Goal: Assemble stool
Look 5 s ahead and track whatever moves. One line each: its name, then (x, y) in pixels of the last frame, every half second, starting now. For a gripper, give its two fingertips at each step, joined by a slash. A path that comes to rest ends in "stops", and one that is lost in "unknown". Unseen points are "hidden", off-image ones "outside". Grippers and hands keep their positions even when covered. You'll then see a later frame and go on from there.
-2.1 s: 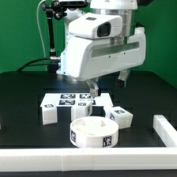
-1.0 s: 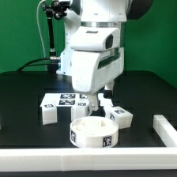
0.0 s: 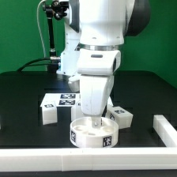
round white stool seat: (94, 133) (94, 133) (94, 132) (94, 132) (102, 133) (123, 138) (139, 141) stops
gripper: (97, 126)/(102, 114) (92, 129)/(97, 117) (92, 127)/(96, 119) (93, 126)/(95, 120) (95, 127)/(98, 121) (120, 136)/(121, 129) (139, 136)/(141, 129) (140, 137)/(143, 129) (139, 135)/(144, 123) (131, 118)/(137, 107) (128, 118)/(136, 108)

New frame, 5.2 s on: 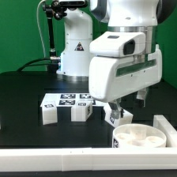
white stool leg with tags: (119, 116) (119, 116) (119, 116) (119, 116) (119, 116) (119, 116) (119, 116) hidden hidden hidden (114, 109)
gripper: (122, 117)/(138, 108) (118, 116)/(144, 110) (121, 114)/(150, 111) (115, 117)/(143, 114) (107, 115)/(135, 113) (105, 111)/(132, 109) (107, 111)/(133, 109) (109, 118)/(135, 115) (110, 123)/(136, 120) (115, 123)/(129, 121) (113, 117)/(127, 115)

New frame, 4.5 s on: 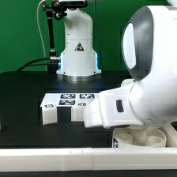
white stool leg with tags: hidden (114, 109) (116, 106) (120, 99) (126, 98) (133, 98) (139, 98) (144, 104) (149, 109) (156, 110) (163, 111)
gripper: (115, 123)/(129, 121) (113, 117)/(127, 115) (112, 102)/(127, 100) (118, 104)/(133, 101) (122, 95)/(139, 93) (127, 91)/(145, 89) (132, 88)/(151, 87) (136, 82)/(154, 82) (136, 94)/(153, 93) (148, 93)/(165, 92) (156, 95)/(172, 94)

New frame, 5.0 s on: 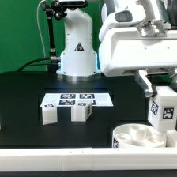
white stool leg with tags: (163, 111) (164, 112) (163, 114) (161, 115) (160, 117) (160, 117) (158, 118) (157, 118) stops
gripper: (156, 95)/(172, 94) (156, 96)/(173, 95) (153, 98)/(169, 97) (153, 102)/(169, 101) (153, 102)/(169, 101) (153, 102)/(169, 101) (149, 104)/(165, 103) (150, 105)/(166, 103) (144, 101)/(175, 98) (144, 94)/(175, 92) (145, 97)/outside

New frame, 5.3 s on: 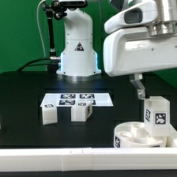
white stool leg with tags: (157, 118) (157, 118) (157, 118) (157, 118) (157, 118) (158, 118) (158, 118) (159, 119) (161, 119) (163, 120) (164, 120)
gripper: (148, 98)/outside (147, 104)/outside (143, 106)/(175, 101) (140, 108)/(175, 104) (149, 108)/(167, 106) (149, 108)/(167, 106) (149, 108)/(168, 107) (155, 106)/(169, 107) (160, 105)/(169, 108) (160, 104)/(172, 110) (158, 103)/outside

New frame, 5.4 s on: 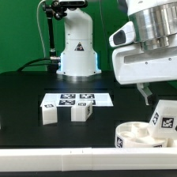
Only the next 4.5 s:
gripper: (155, 105)/outside (154, 106)/outside (154, 107)/outside (162, 109)/outside (169, 114)/(174, 106) (168, 116)/(163, 108) (166, 114)/(163, 109) (165, 114)/(164, 110) (157, 114)/(166, 110) (155, 115)/(170, 111)

